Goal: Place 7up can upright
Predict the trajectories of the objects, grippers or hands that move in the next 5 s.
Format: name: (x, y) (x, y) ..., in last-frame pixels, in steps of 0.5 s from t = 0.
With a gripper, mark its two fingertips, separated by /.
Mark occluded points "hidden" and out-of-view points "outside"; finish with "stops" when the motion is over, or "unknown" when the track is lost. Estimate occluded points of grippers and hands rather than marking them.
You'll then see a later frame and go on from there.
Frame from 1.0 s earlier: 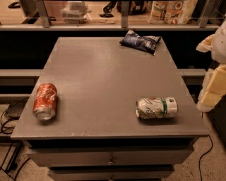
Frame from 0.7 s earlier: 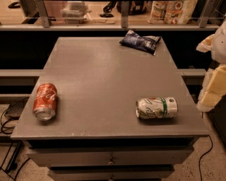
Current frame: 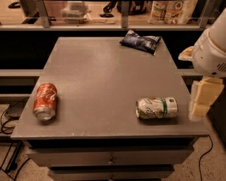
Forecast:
white and green 7up can: (157, 108) (157, 108) (157, 108) (157, 108) (157, 108) (157, 108) (157, 108) (156, 105) (153, 97) (158, 88) (160, 74)
robot gripper with yellow fingers: (195, 118)/(180, 58) (185, 119)/(171, 59) (163, 121)/(149, 64) (154, 126)/(142, 72) (154, 130)/(144, 78) (157, 131)/(148, 81) (159, 132)/(150, 83) (153, 117)/(149, 94) (150, 107)/(146, 86) (154, 96)/(150, 76) (157, 82)/(154, 62)

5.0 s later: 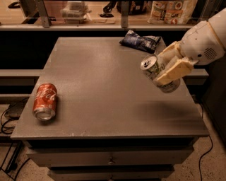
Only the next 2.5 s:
white and green 7up can: (160, 74) (156, 76) (160, 83) (164, 86) (166, 85) (167, 84)
robot gripper with yellow fingers: (157, 82)/(154, 62) (153, 84)/(150, 65) (156, 89)/(155, 72) (159, 89)/(160, 76) (160, 88)/(161, 75) (160, 87)/(163, 74)

